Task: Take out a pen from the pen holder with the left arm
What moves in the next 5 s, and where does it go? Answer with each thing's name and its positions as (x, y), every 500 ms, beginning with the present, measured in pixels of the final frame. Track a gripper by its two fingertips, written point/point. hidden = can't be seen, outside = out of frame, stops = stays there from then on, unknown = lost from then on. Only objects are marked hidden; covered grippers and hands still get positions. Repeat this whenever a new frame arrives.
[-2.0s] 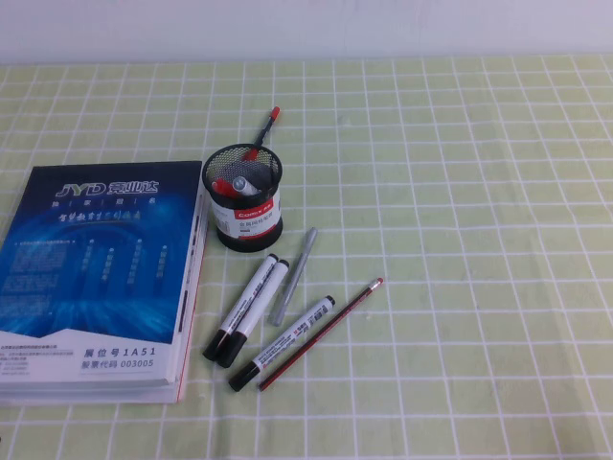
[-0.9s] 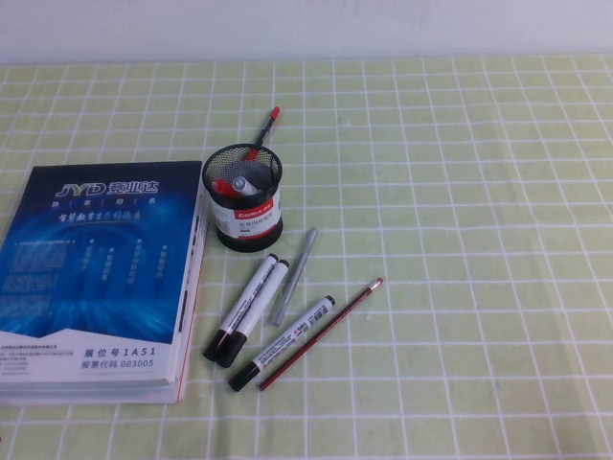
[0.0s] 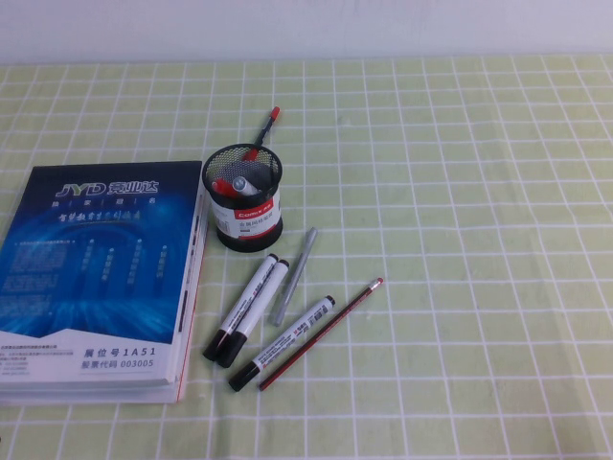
robot's left gripper: outside outside outside outside outside outside (37, 154)/(37, 154) (61, 161)/(61, 161) (121, 141)/(121, 141) (176, 205)/(176, 205) (179, 177)/(195, 181)

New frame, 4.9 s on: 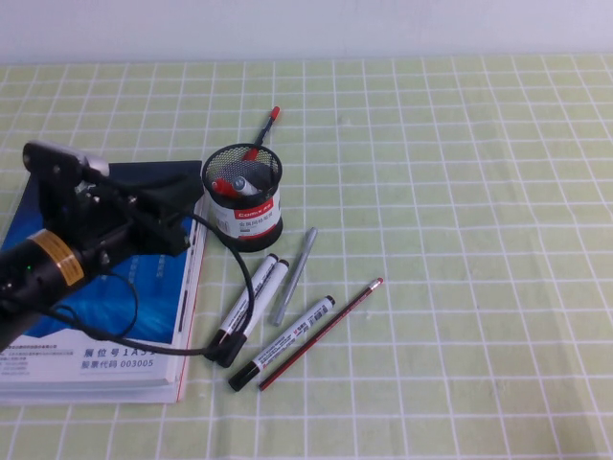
red pen: (239, 204) (239, 204) (239, 204) hidden hidden hidden (240, 180) (240, 133) (257, 152) (279, 226) (295, 264)
robot's left gripper: (186, 182)/(196, 185) (178, 184)/(202, 189) (187, 181)/(210, 187) (196, 163)/(220, 170) (201, 180)/(224, 186) (209, 181)/(218, 183) (209, 160)/(218, 163) (191, 104)/(201, 108) (220, 114)/(229, 120) (253, 204)/(262, 210) (265, 244)/(272, 247)

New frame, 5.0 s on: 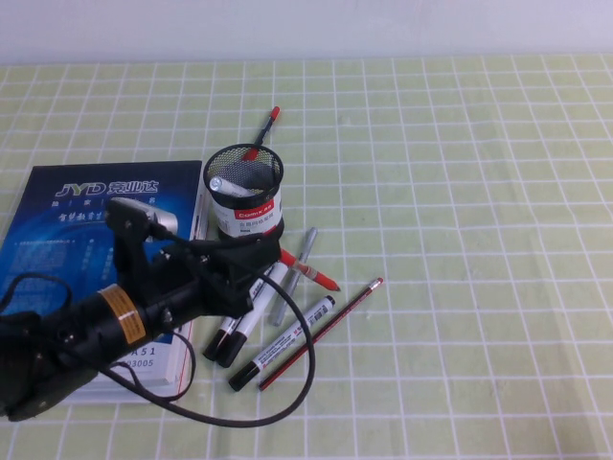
red pen: (295, 264) (279, 336) (269, 336) stops
robot's left gripper: (265, 244)/(272, 247) (267, 237)/(285, 244) (277, 199)/(278, 199) (248, 138)/(248, 138) (75, 155)/(75, 155) outside outside outside outside stops

